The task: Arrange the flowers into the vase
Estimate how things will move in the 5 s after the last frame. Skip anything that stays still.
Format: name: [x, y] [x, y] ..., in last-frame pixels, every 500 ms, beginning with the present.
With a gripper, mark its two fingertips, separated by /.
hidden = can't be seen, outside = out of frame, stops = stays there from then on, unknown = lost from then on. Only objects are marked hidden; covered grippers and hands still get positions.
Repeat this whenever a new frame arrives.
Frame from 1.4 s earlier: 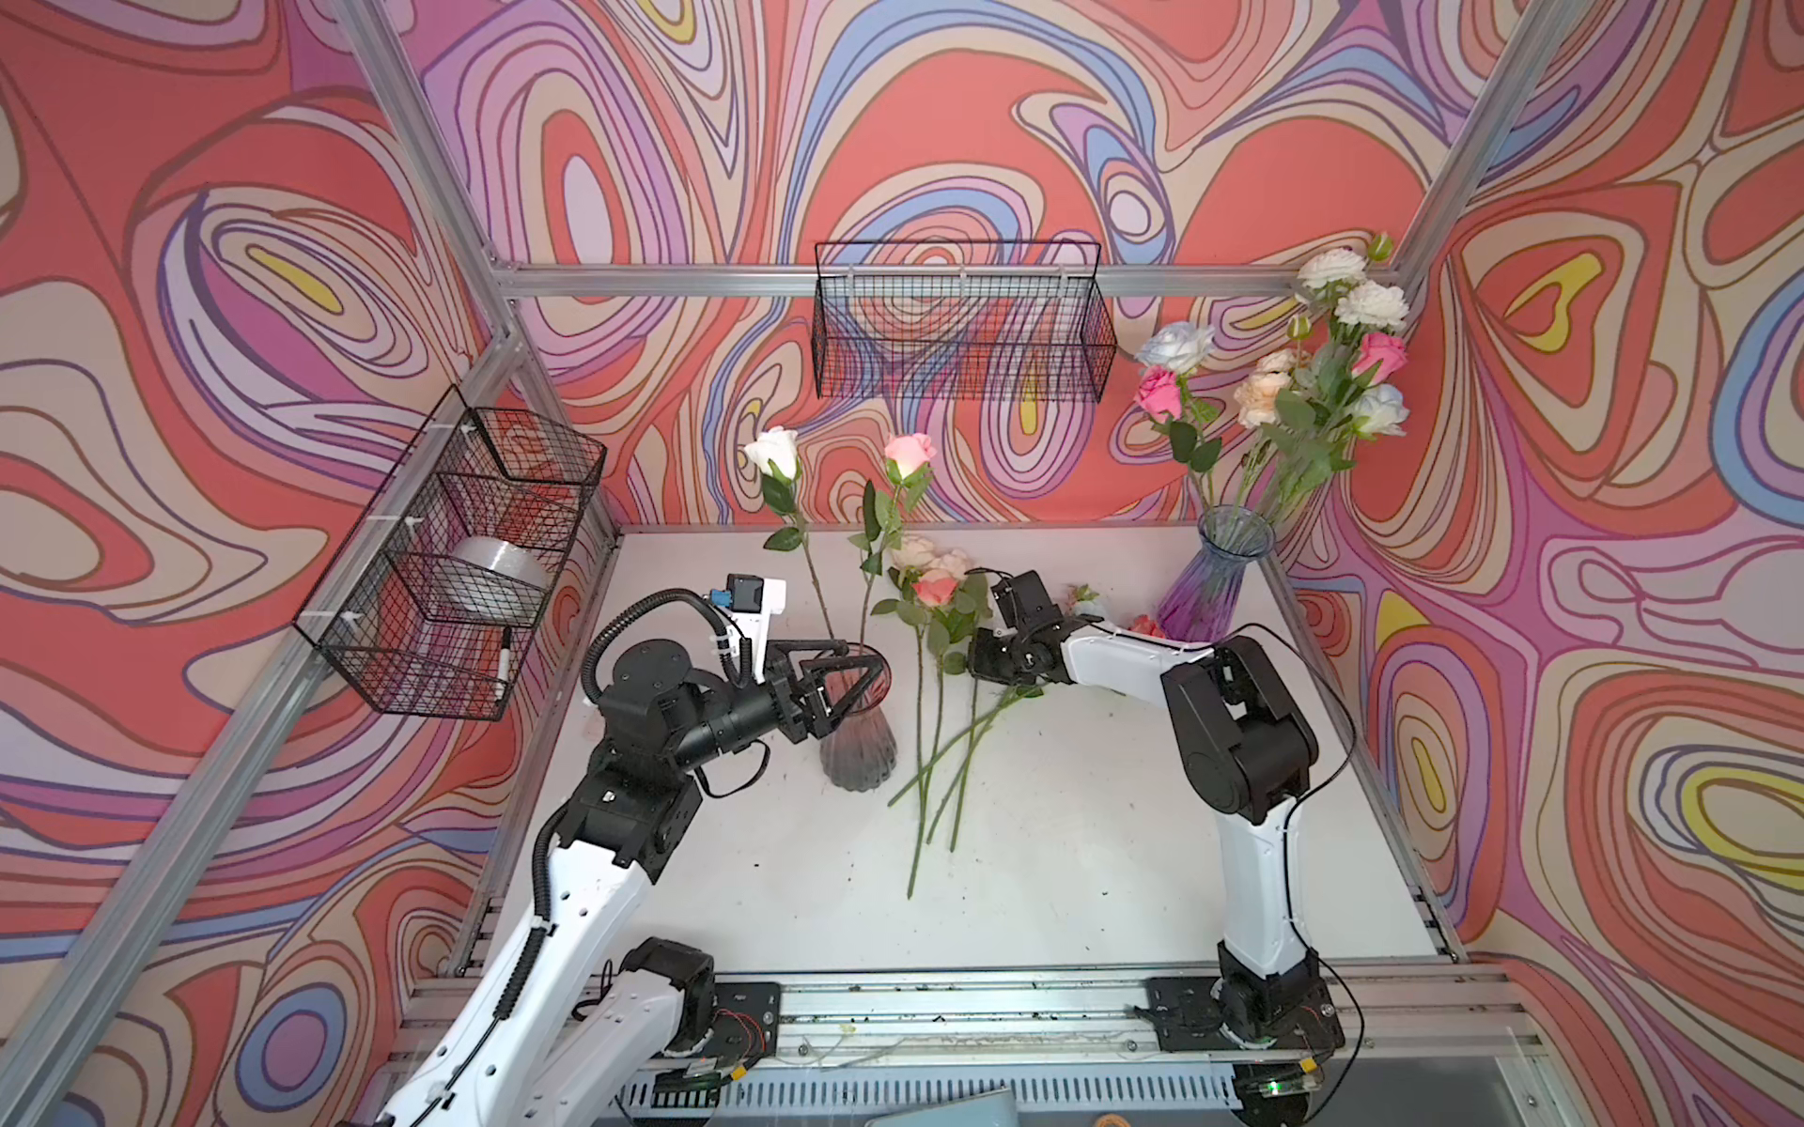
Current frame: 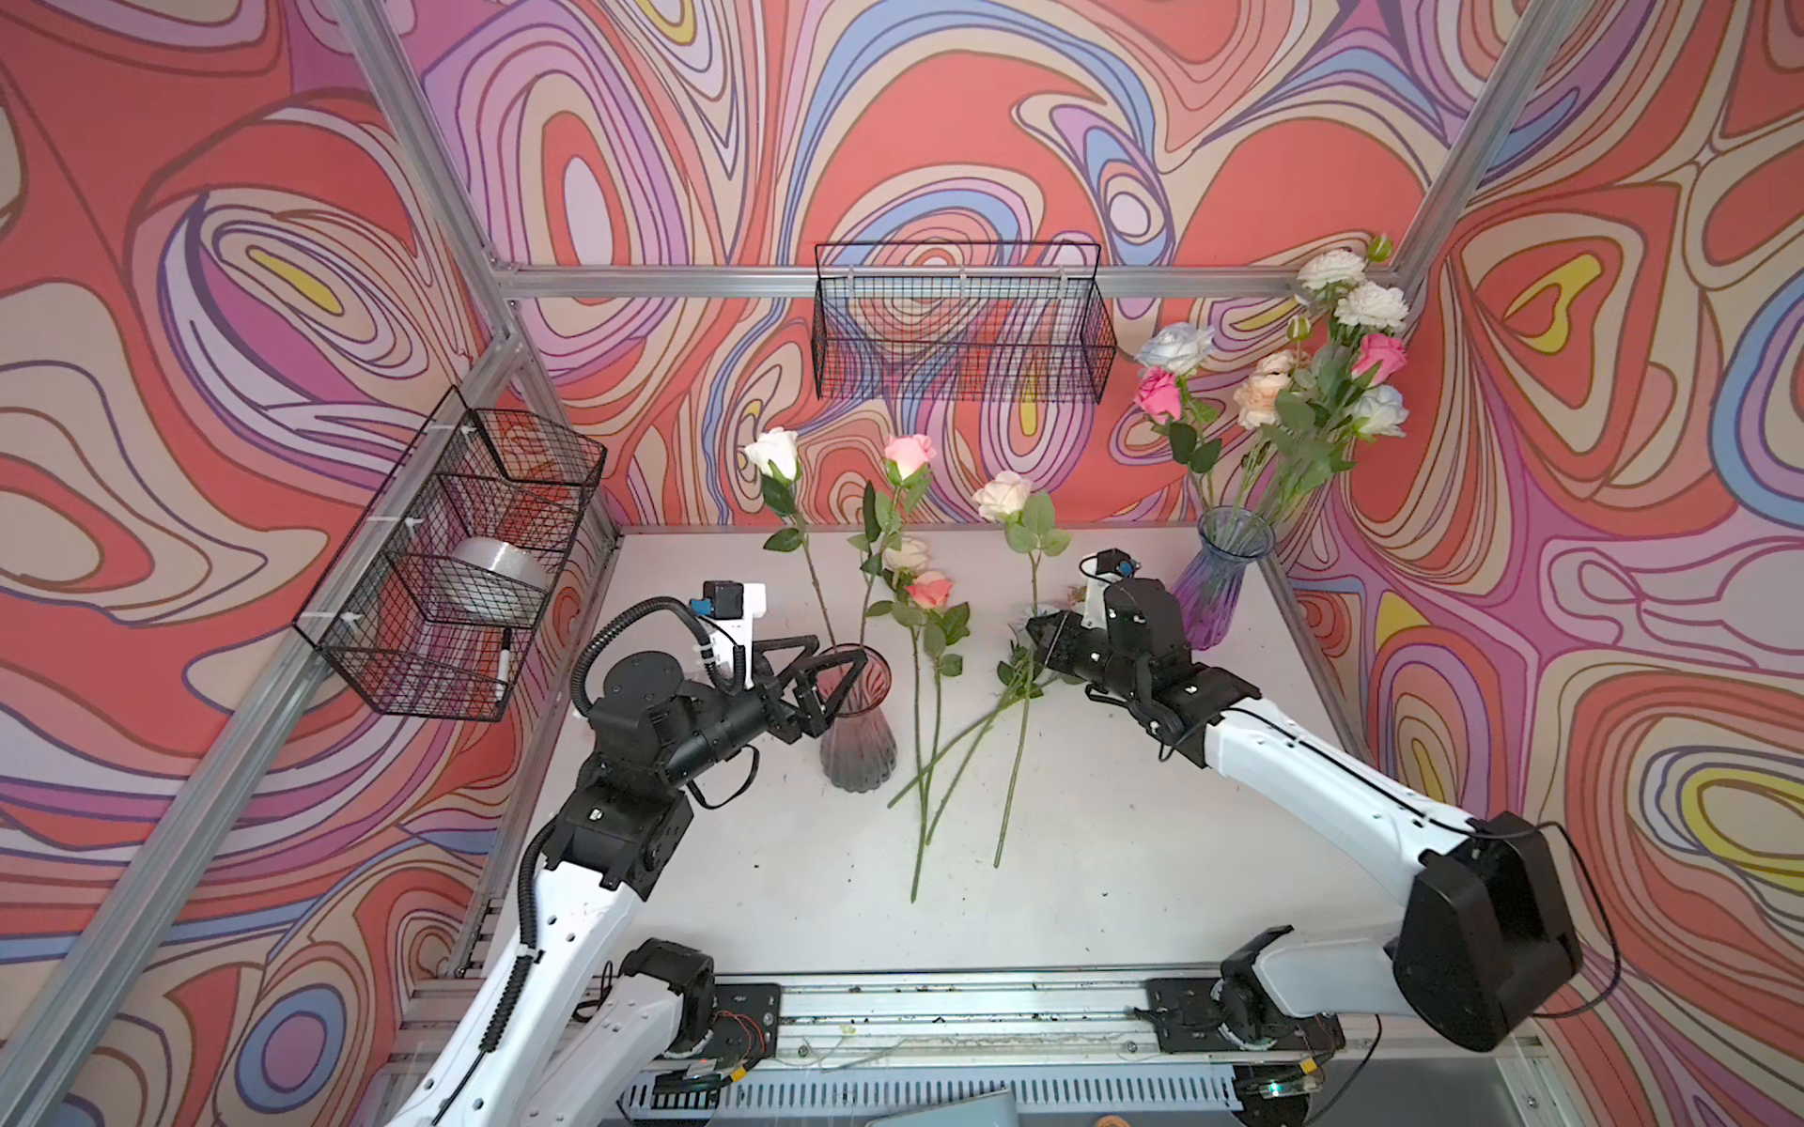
cream-pink rose: [1023, 620] [977, 531] [931, 441] [885, 352] [834, 468] [820, 541] stops
robot's left gripper: [818, 641]/[862, 656] [672, 652]/[743, 627] [666, 656]/[737, 629] [676, 655]/[746, 630] [689, 653]/[756, 629] [697, 652]/[763, 629] [701, 652]/[766, 630] [735, 637]/[792, 628] [821, 637]/[856, 651] stops
robot's right gripper: [1031, 622]/[1031, 622] [1056, 581]/[1056, 581] [976, 524]/[976, 524] [899, 444]/[899, 444] [856, 499]/[856, 499] [840, 616]/[845, 612] [854, 612]/[868, 605] [957, 610]/[967, 608] [970, 670]/[979, 672] [932, 666]/[944, 668] [931, 672]/[937, 672]

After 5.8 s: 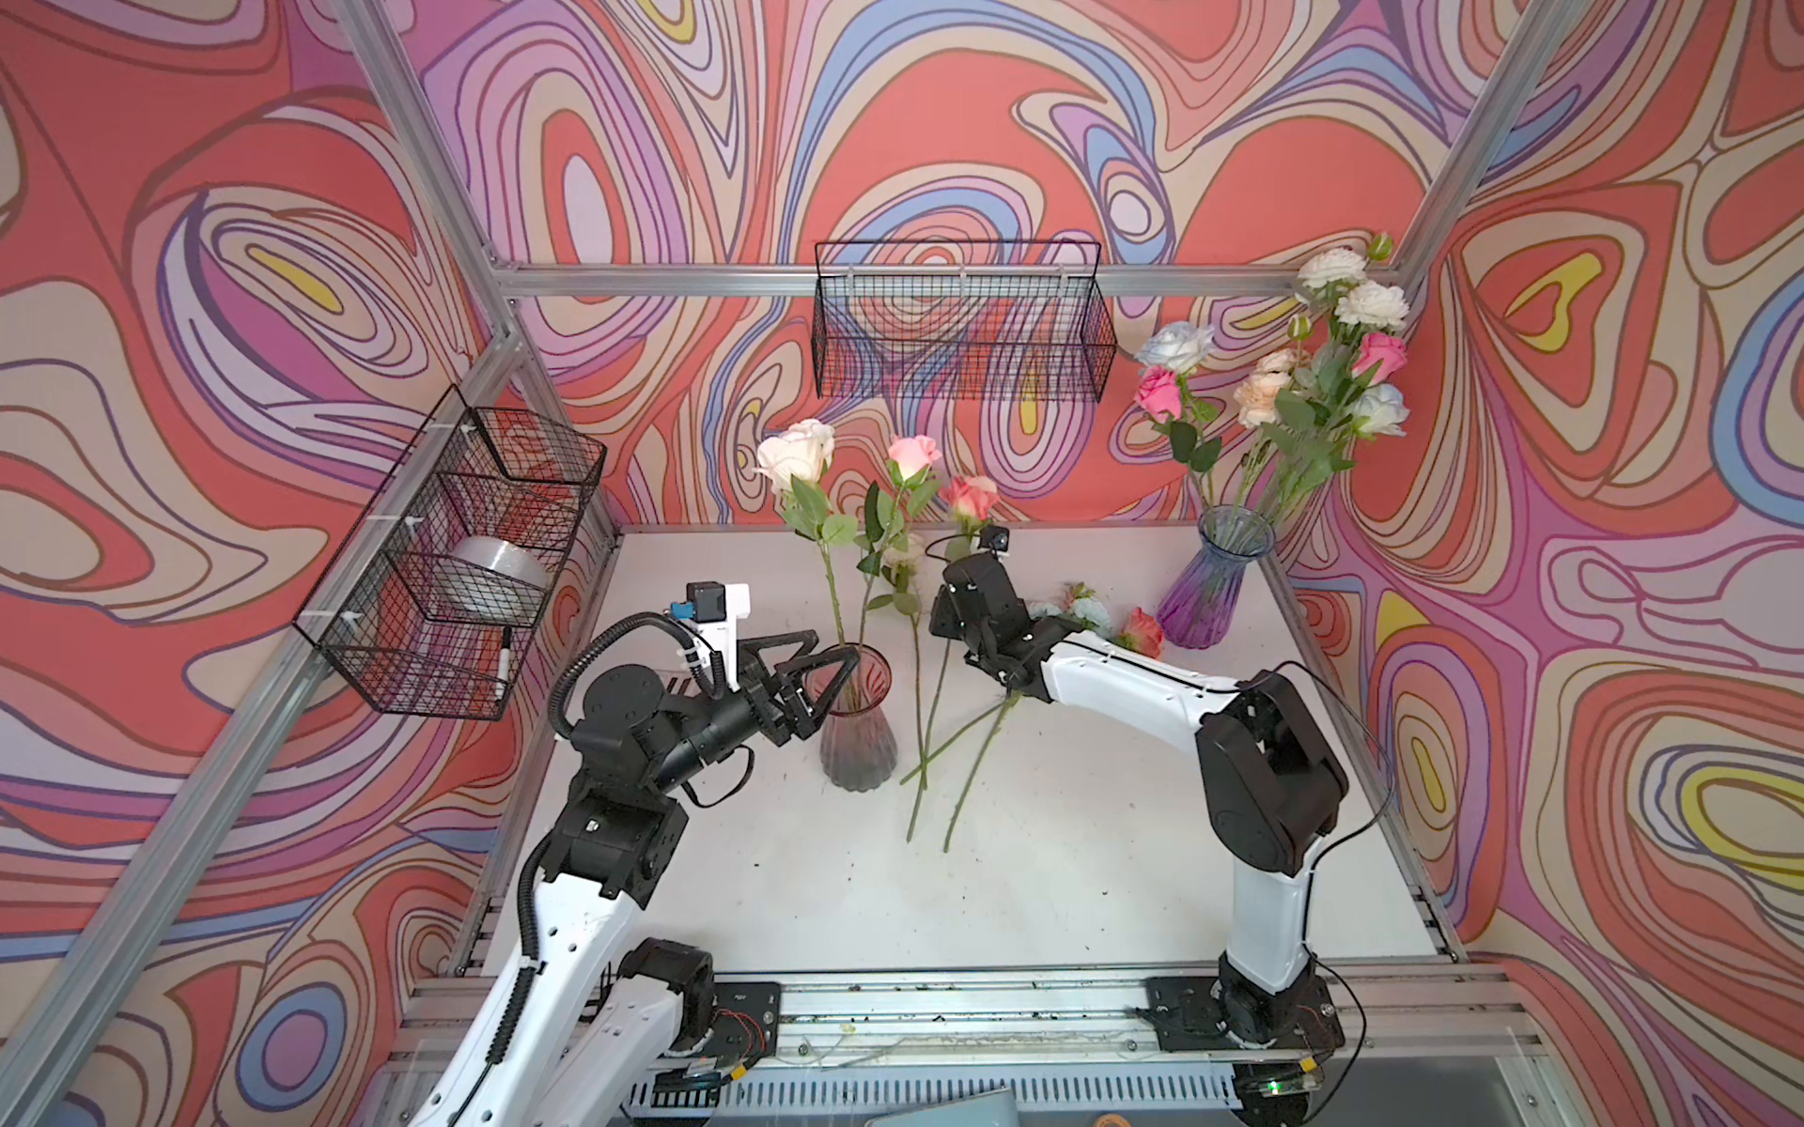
coral rose: [947, 611] [1003, 557] [1013, 485] [991, 402] [939, 382] [887, 491] [862, 540] [865, 544] [874, 533] stops
robot's left gripper: [817, 637]/[854, 655] [815, 638]/[853, 656] [775, 633]/[824, 647] [644, 648]/[713, 627] [657, 651]/[726, 633] [666, 649]/[733, 633] [670, 648]/[737, 634] [678, 647]/[744, 634] [743, 633]/[794, 640] [863, 660]/[894, 683] [902, 696]/[935, 730]
robot's right gripper: [953, 593]/[953, 593] [991, 519]/[991, 519] [1042, 541]/[1042, 541] [995, 425]/[995, 425] [911, 407]/[911, 407] [883, 523]/[883, 523] [850, 571]/[862, 566] [876, 581]/[894, 575] [949, 610]/[967, 607] [1043, 629]/[1056, 632] [964, 659]/[980, 661]

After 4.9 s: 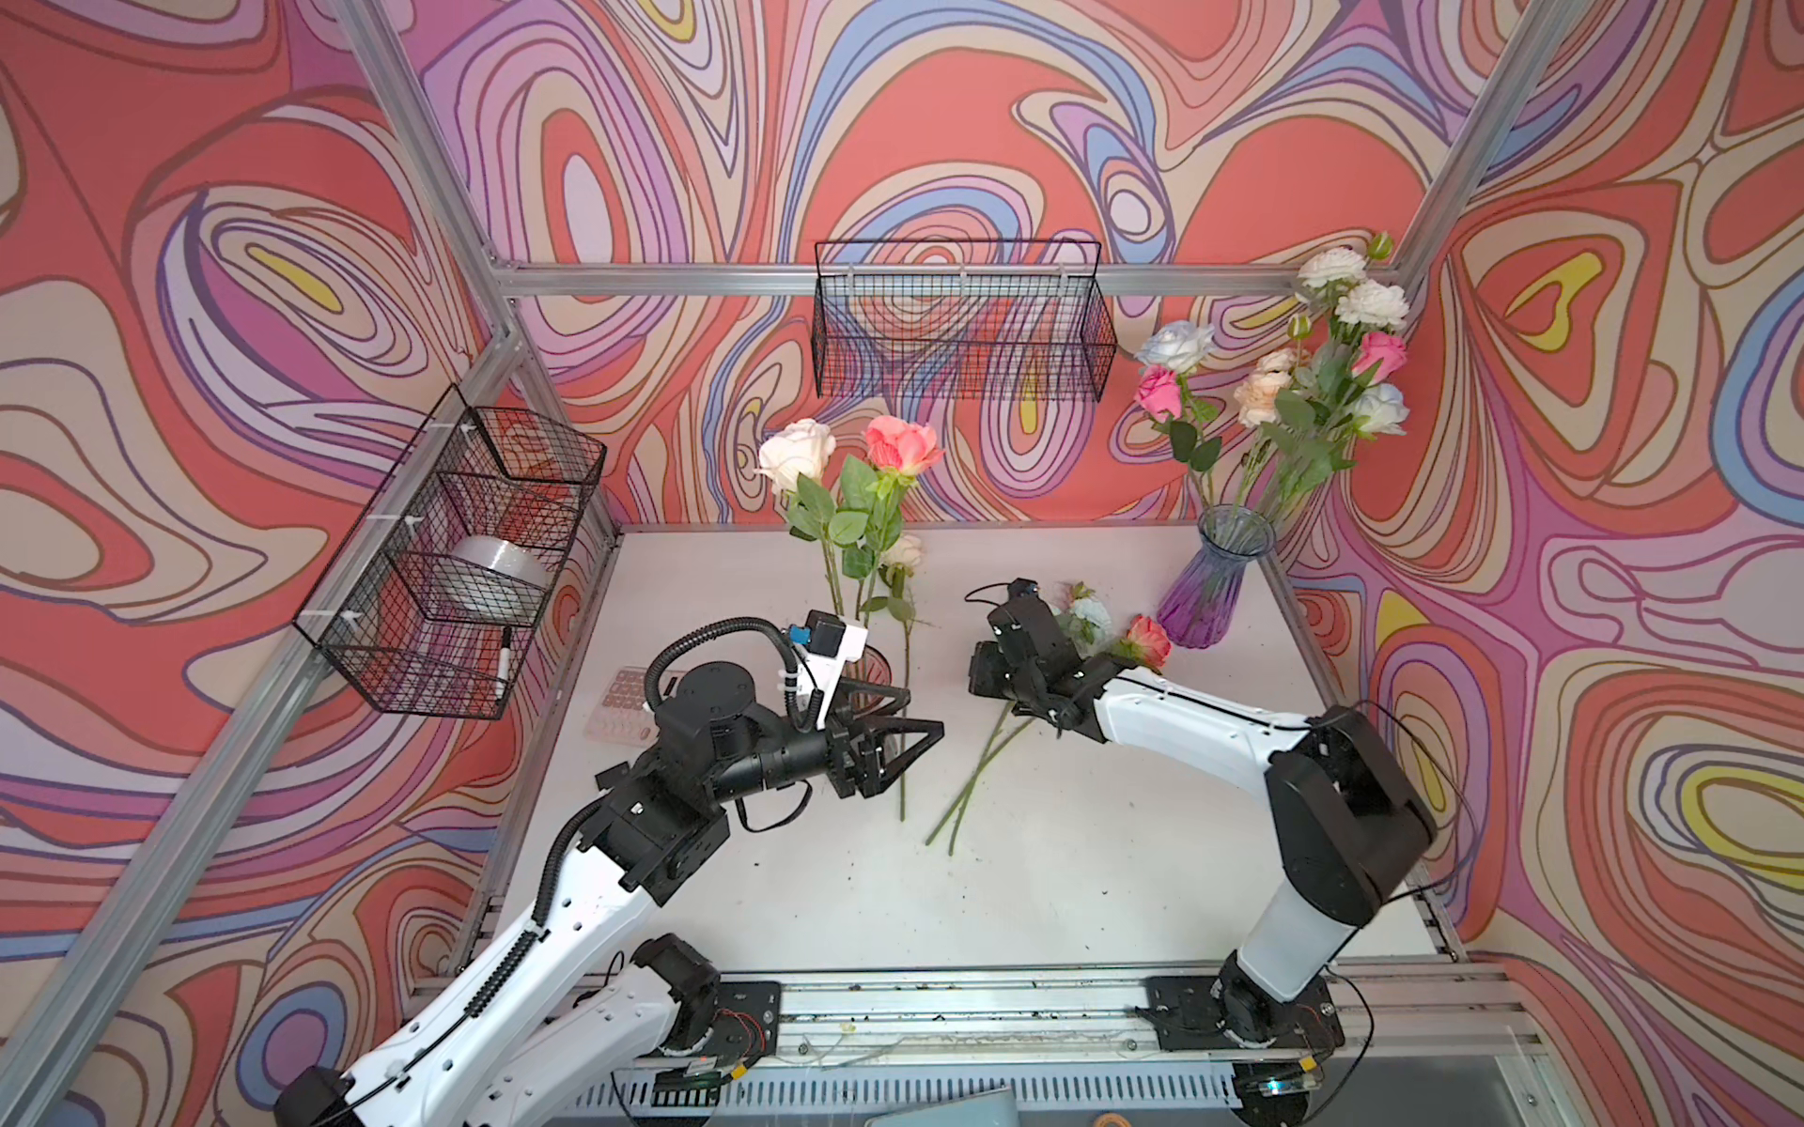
coral rose: [1068, 704] [1068, 704] [1068, 704] [1068, 704] [1068, 703] [1063, 693] [1102, 671] [1096, 589] [1009, 397] [933, 398] [875, 523]
robot's left gripper: [909, 698]/[940, 731] [896, 693]/[930, 728] [897, 693]/[931, 728] [897, 693]/[932, 728] [897, 693]/[932, 728] [897, 693]/[932, 728] [886, 689]/[924, 726] [780, 651]/[852, 673] [635, 667]/[719, 642] [652, 664]/[735, 641] [658, 662]/[739, 640]
robot's right gripper: [973, 661]/[988, 663] [1015, 683]/[1032, 686] [1066, 689]/[1082, 700] [1055, 691]/[1063, 698] [1057, 685]/[1064, 692] [1056, 691]/[1056, 691] [1089, 670]/[1089, 670] [1067, 600]/[1067, 600] [957, 448]/[957, 448] [896, 435]/[896, 435] [860, 570]/[860, 570]

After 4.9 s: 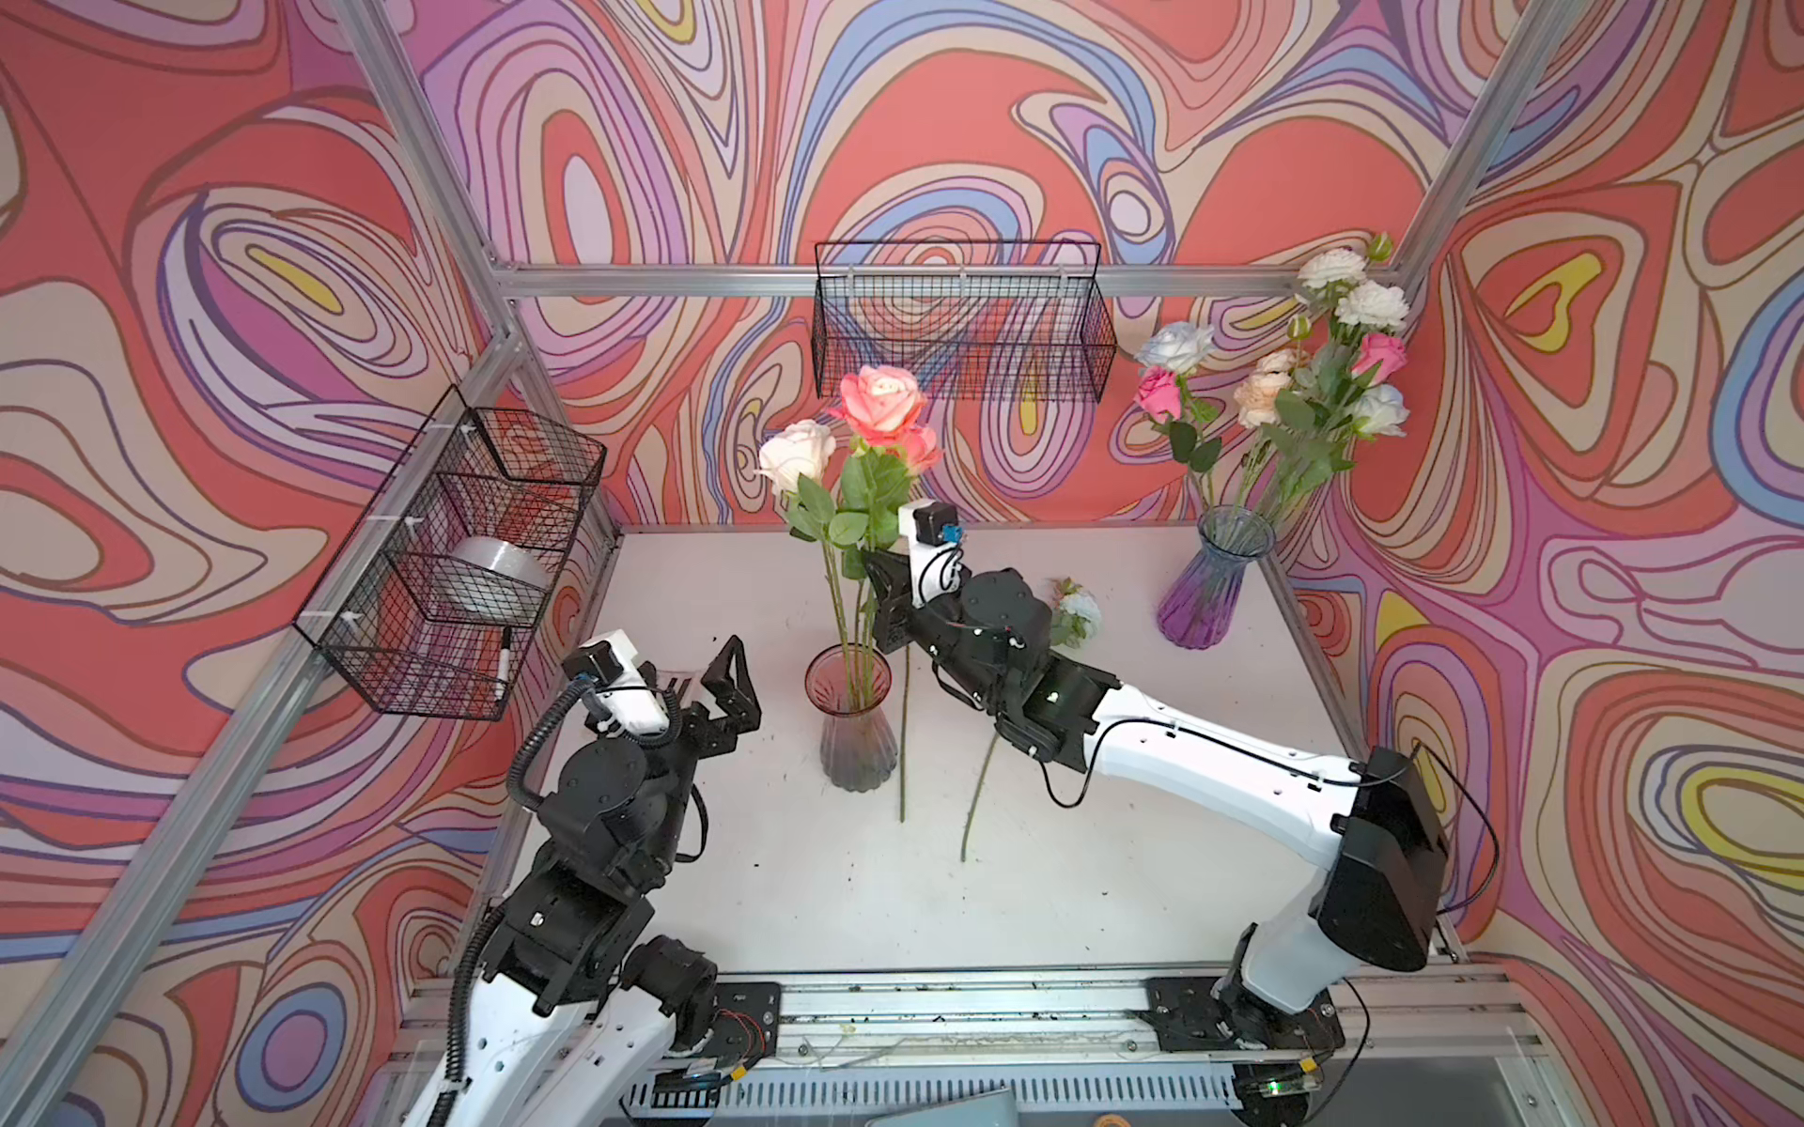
coral rose: [877, 516] [871, 555] [881, 567] [889, 563] [894, 549] stops
robot's left gripper: [655, 663]/[737, 640] [665, 661]/[746, 640] [673, 660]/[752, 640] [705, 658]/[781, 645] [736, 653]/[806, 649] [829, 653]/[874, 672] [931, 718]/[965, 754] stops
robot's right gripper: [865, 553]/[865, 553] [852, 591]/[866, 585] [872, 596]/[890, 589] [903, 619]/[923, 612] [938, 633]/[954, 628] [1049, 639]/[1063, 642] [1015, 683]/[1030, 689] [999, 694]/[1010, 700] [997, 696]/[1005, 702] stops

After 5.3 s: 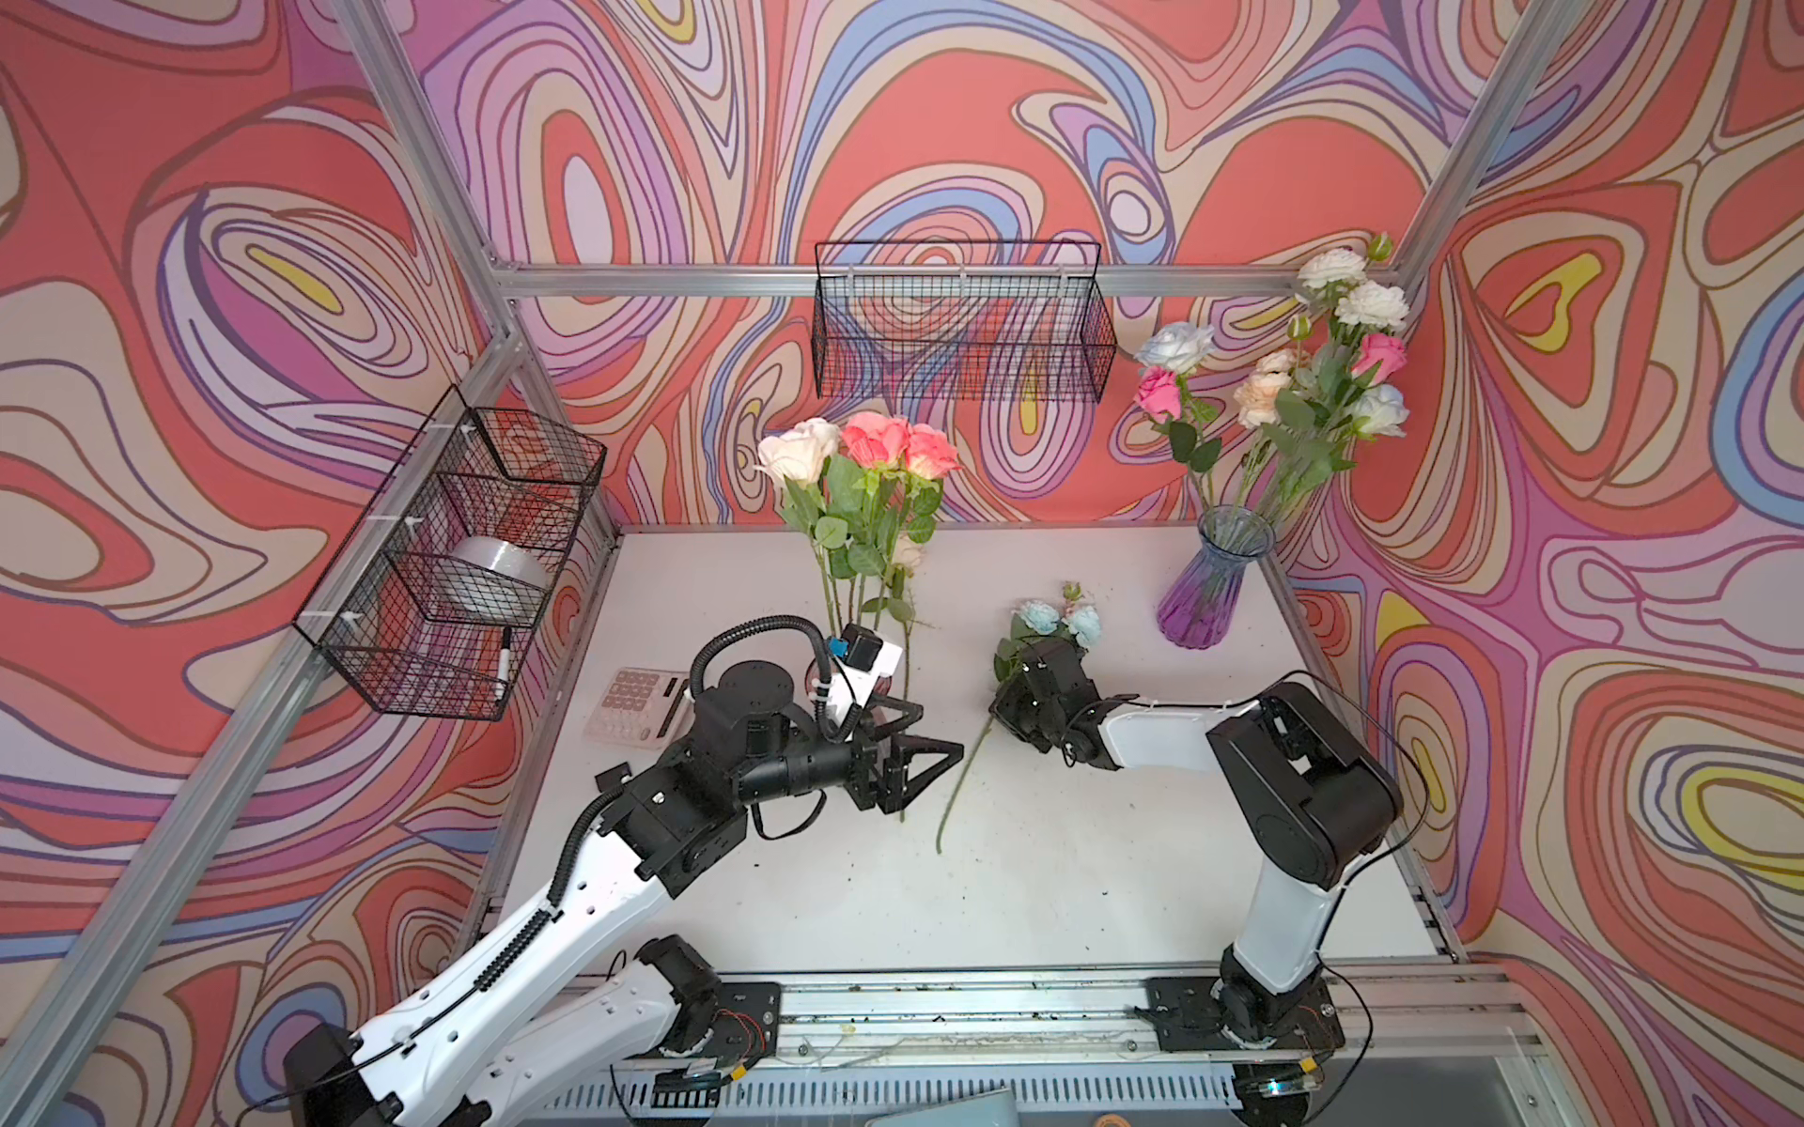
light blue flower sprig: [1020, 671] [1027, 646] [1033, 622] [1018, 526] [977, 442] [877, 442] [838, 495] [835, 555] [851, 583] [868, 582] [882, 580]
robot's left gripper: [923, 713]/[960, 752] [920, 715]/[958, 754] [889, 693]/[933, 734] [749, 655]/[826, 669] [634, 678]/[719, 656] [644, 676]/[728, 654] [646, 674]/[730, 654] [657, 672]/[740, 652] [667, 669]/[749, 651] [677, 668]/[758, 652] [700, 666]/[779, 655]
robot's right gripper: [995, 704]/[997, 705] [1013, 694]/[1014, 695] [1017, 659]/[1018, 659] [1011, 624]/[1012, 624] [936, 537]/[937, 537] [852, 524]/[853, 524] [824, 584]/[824, 583] [823, 624]/[825, 623] [816, 653]/[829, 644] [866, 652]/[883, 641] [944, 654]/[958, 650]

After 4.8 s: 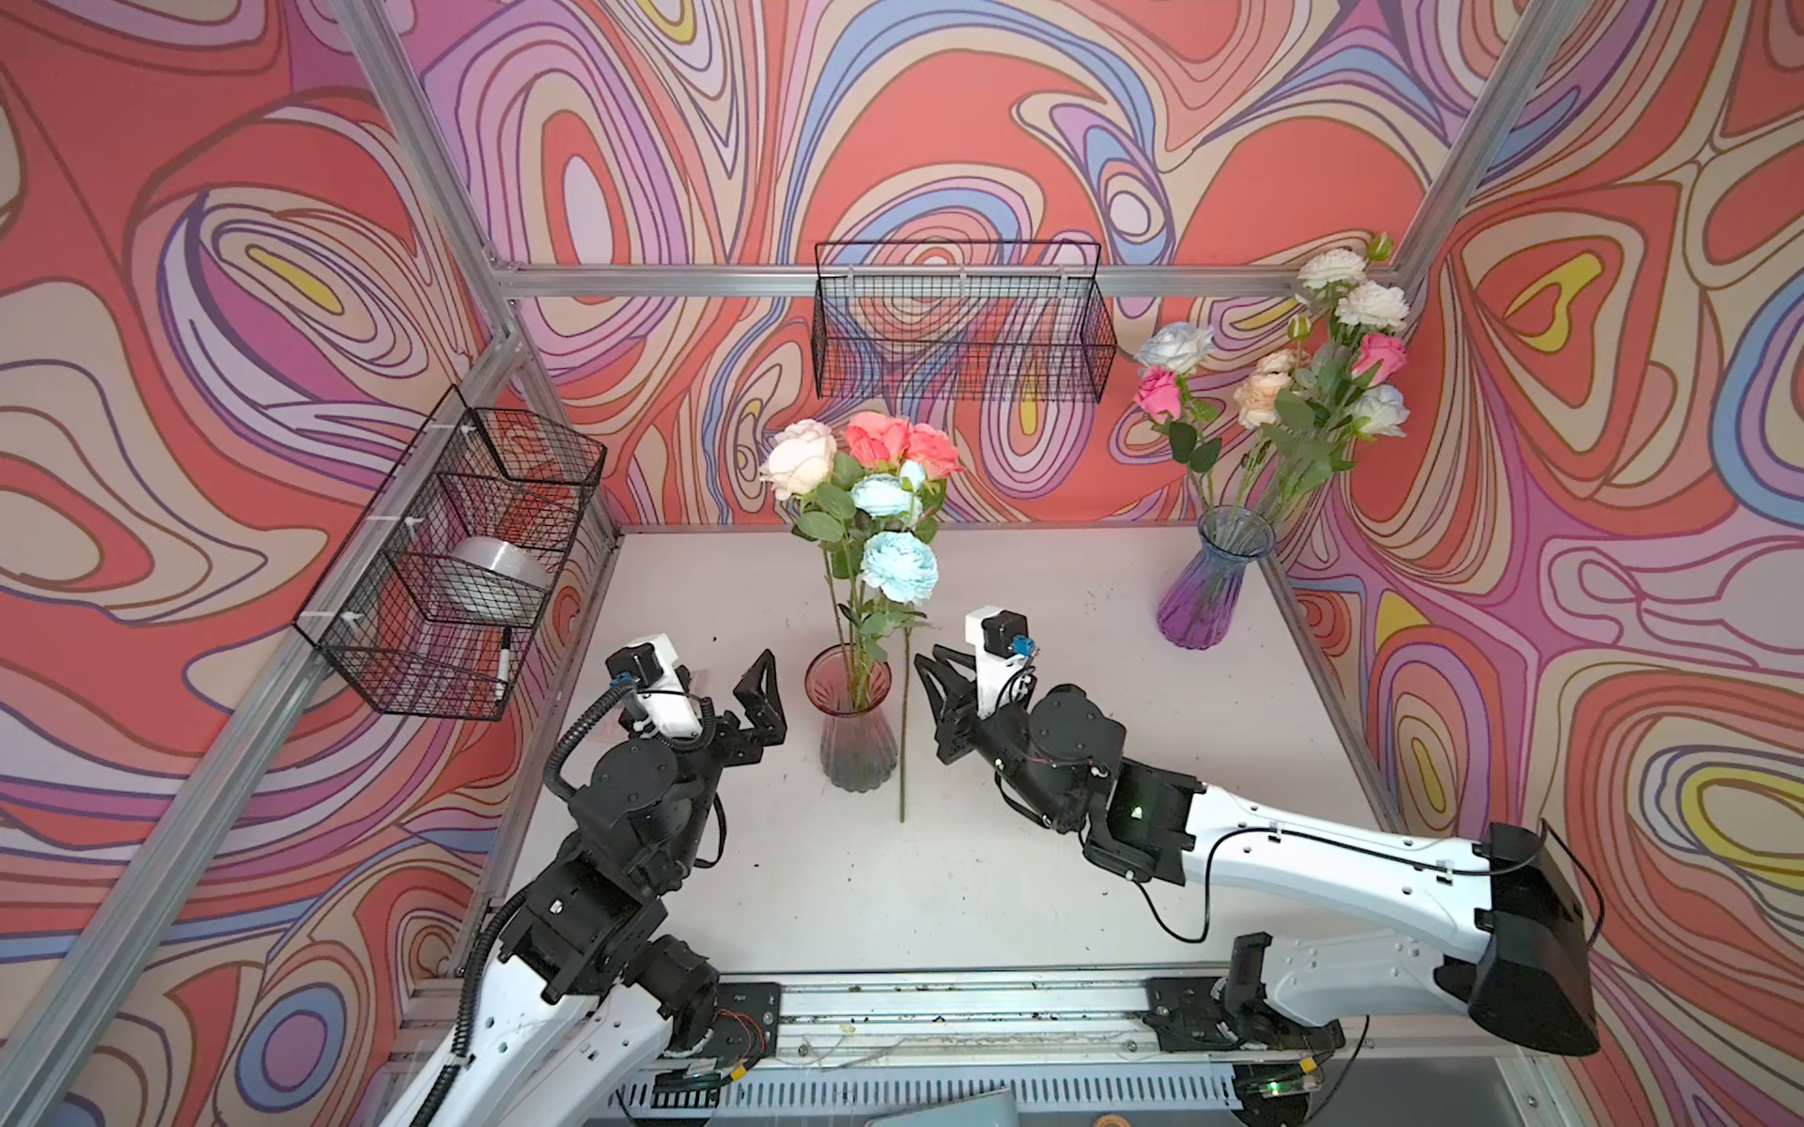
pale peach rose: [902, 642] [902, 642] [902, 642] [907, 644] [939, 652] [1010, 660] [1074, 624] [1132, 606] [1135, 597] [974, 494] [736, 380]
robot's left gripper: [690, 667]/[769, 654] [704, 666]/[782, 656] [750, 662]/[823, 667] [754, 661]/[825, 667] [753, 661]/[824, 667] [772, 660]/[840, 677] [950, 693]/[1002, 748] [1058, 711]/[1105, 756] [1114, 737]/[1117, 739] [1026, 641]/[1030, 644] [821, 522]/[826, 523]
robot's right gripper: [919, 657]/[932, 650] [986, 630]/[998, 629] [911, 626]/[928, 624] [899, 639]/[916, 637] [943, 646]/[943, 646] [1009, 645]/[1009, 645] [1088, 626]/[1088, 626] [1125, 639]/[1125, 639] [1128, 642]/[1130, 641] [1183, 648]/[1199, 644] [1149, 647]/[1167, 647]

